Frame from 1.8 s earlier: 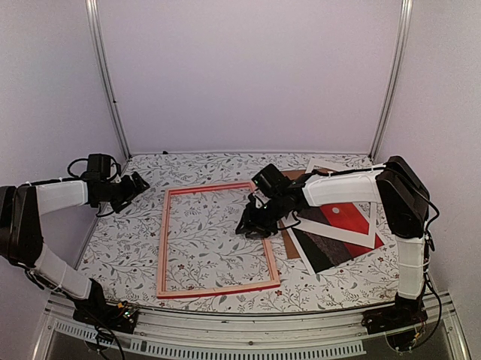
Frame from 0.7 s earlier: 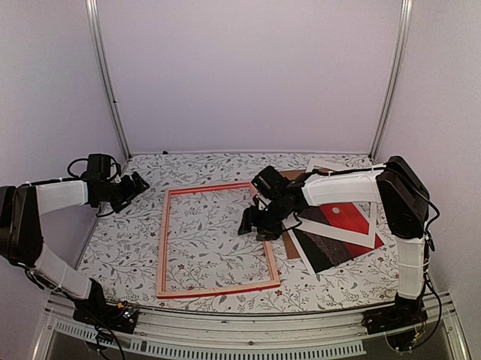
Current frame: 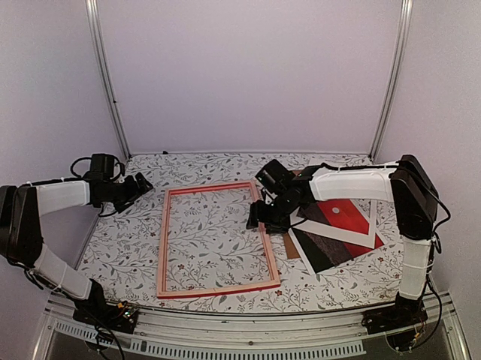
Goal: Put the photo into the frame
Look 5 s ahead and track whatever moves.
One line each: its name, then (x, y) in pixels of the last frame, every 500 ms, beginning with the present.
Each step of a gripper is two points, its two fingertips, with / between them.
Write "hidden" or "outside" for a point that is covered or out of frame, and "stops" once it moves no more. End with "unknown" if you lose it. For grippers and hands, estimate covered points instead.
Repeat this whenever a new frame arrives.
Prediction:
robot's left gripper: (135, 203)/(153, 187) (140, 205)/(159, 190) (143, 210)/(163, 197) (149, 218)/(171, 206) (152, 224)/(176, 216) (155, 226)/(178, 221) (157, 221)/(181, 216) stops
robot's right gripper: (248, 227)/(267, 232) (257, 220)/(274, 223) (256, 222)/(270, 224) (258, 224)/(268, 225) (259, 226)/(268, 226) (262, 228)/(268, 228) (264, 231)/(276, 231) (263, 192)/(278, 195) (256, 187)/(270, 188) stops

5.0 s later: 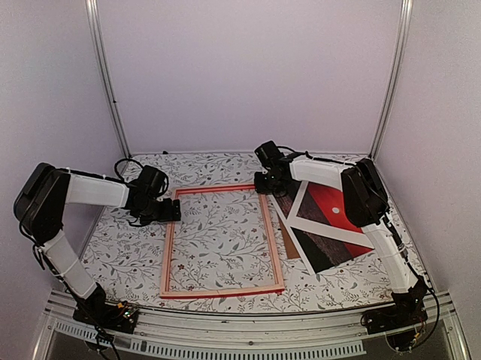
red wooden picture frame: (220, 238) (220, 238) (220, 238) (220, 238) (220, 238) (220, 238) (220, 238) (220, 238) (219, 238) (214, 238) (210, 238)
robot's left gripper: (156, 220)/(181, 216) (156, 221)/(181, 216) (155, 221)/(180, 216) (155, 219)/(181, 214) (155, 222)/(180, 217) (154, 223)/(179, 218) (153, 225)/(178, 220) (152, 226)/(176, 222) (161, 226)/(179, 222) (160, 224)/(177, 219) (149, 213)/(171, 205)
robot's right gripper: (259, 188)/(268, 188) (257, 180)/(270, 180) (262, 206)/(279, 205) (273, 252)/(291, 248) (269, 266)/(288, 262) (273, 276)/(291, 271) (274, 280)/(292, 275) (268, 270)/(286, 266) (265, 260)/(282, 259) (249, 267)/(267, 265) (280, 229)/(299, 231)

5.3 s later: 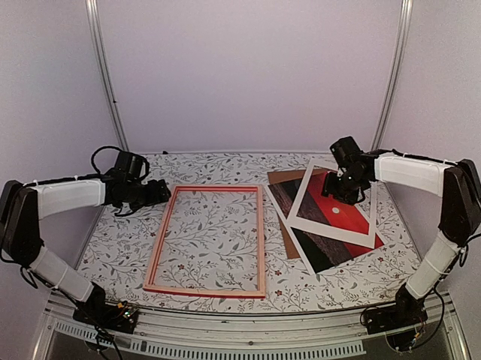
white mat border: (337, 200) (337, 200) (337, 200) (336, 200) (333, 199) (331, 198) (329, 195) (331, 176) (288, 149) (245, 192) (222, 220)
robot's left gripper: (149, 203)/(170, 195) (162, 195)/(182, 187) (190, 191)/(210, 186) (208, 191)/(228, 188) (230, 199)/(250, 198) (237, 207)/(257, 207) (233, 206)/(254, 207) (222, 193)/(243, 193) (178, 189)/(200, 184) (130, 195)/(151, 184) (139, 214)/(159, 203)
robot's right gripper: (323, 194)/(340, 200) (370, 193)/(384, 201) (370, 206)/(382, 215) (368, 206)/(376, 214) (367, 210)/(371, 215) (368, 209)/(368, 209) (368, 200)/(368, 200) (362, 155)/(362, 155) (317, 121)/(317, 121) (256, 146)/(256, 147) (265, 206)/(265, 206)

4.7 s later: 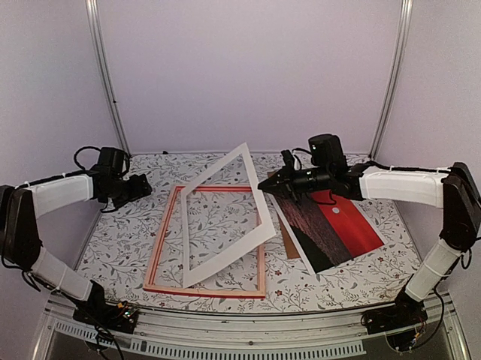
white mat border: (225, 214) (219, 225) (216, 234) (217, 237) stops
robot's left gripper: (131, 201)/(152, 190) (148, 219)/(167, 208) (158, 228)/(176, 217) (167, 233)/(184, 222) (165, 231)/(182, 220) (161, 221)/(179, 212) (166, 202)/(184, 193) (184, 196)/(201, 187) (189, 200)/(206, 192) (189, 189)/(206, 180) (197, 190)/(215, 183)
robot's right gripper: (259, 186)/(259, 187) (264, 214)/(264, 214) (257, 226)/(257, 226) (256, 233)/(256, 233) (257, 234)/(262, 237) (257, 229)/(271, 235) (261, 228)/(278, 232) (264, 222)/(282, 226) (272, 220)/(290, 224) (283, 215)/(300, 220) (281, 202)/(299, 206)

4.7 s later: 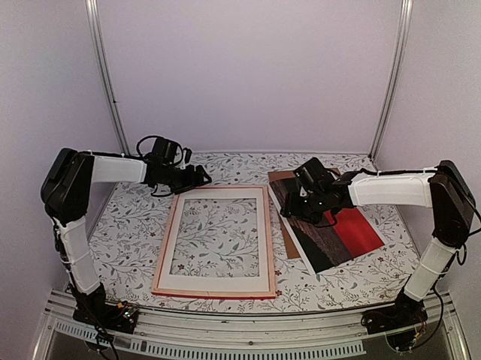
white mat border: (219, 238) (219, 238) (219, 238) (219, 238) (219, 238) (216, 238) (211, 238) stops
robot's left gripper: (194, 189)/(211, 181) (193, 186)/(212, 180) (218, 194)/(242, 192) (274, 211)/(298, 214) (280, 229)/(301, 230) (272, 228)/(294, 230) (273, 229)/(295, 231) (272, 226)/(293, 225) (273, 224)/(286, 220) (274, 222)/(279, 219) (281, 217)/(281, 217)
robot's right gripper: (282, 212)/(299, 216) (304, 195)/(322, 200) (355, 204)/(374, 212) (362, 219)/(379, 229) (362, 224)/(375, 232) (362, 230)/(372, 236) (359, 232)/(369, 239) (355, 234)/(365, 241) (353, 235)/(363, 242) (351, 235)/(361, 241) (343, 234)/(354, 240)

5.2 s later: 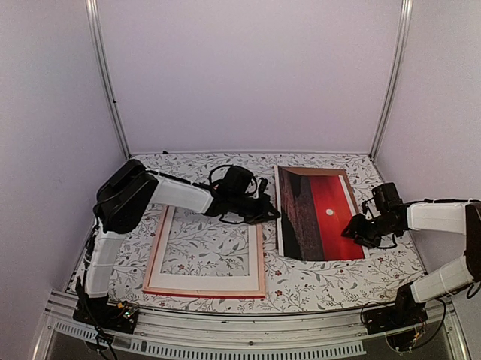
red sunset photo: (316, 214) (295, 203) (268, 184) (245, 160) (247, 165) (249, 169) (252, 172) (257, 170) (244, 160) (211, 175) (222, 232)
robot's left gripper: (278, 217)/(279, 217) (265, 193)/(265, 193) (241, 179)/(241, 179) (229, 156)/(229, 156) (237, 164)/(237, 164) (246, 169)/(246, 169) (257, 175)/(257, 175) (253, 174)/(268, 175) (156, 138)/(182, 128) (117, 162)/(141, 147) (116, 168)/(139, 154)
robot's right gripper: (342, 233)/(354, 240) (317, 189)/(334, 196) (260, 140)/(280, 149) (242, 130)/(264, 140) (239, 122)/(261, 131) (242, 133)/(262, 140) (254, 141)/(264, 144) (267, 145)/(268, 145) (248, 131)/(249, 131) (213, 134)/(213, 134) (254, 206)/(254, 206)

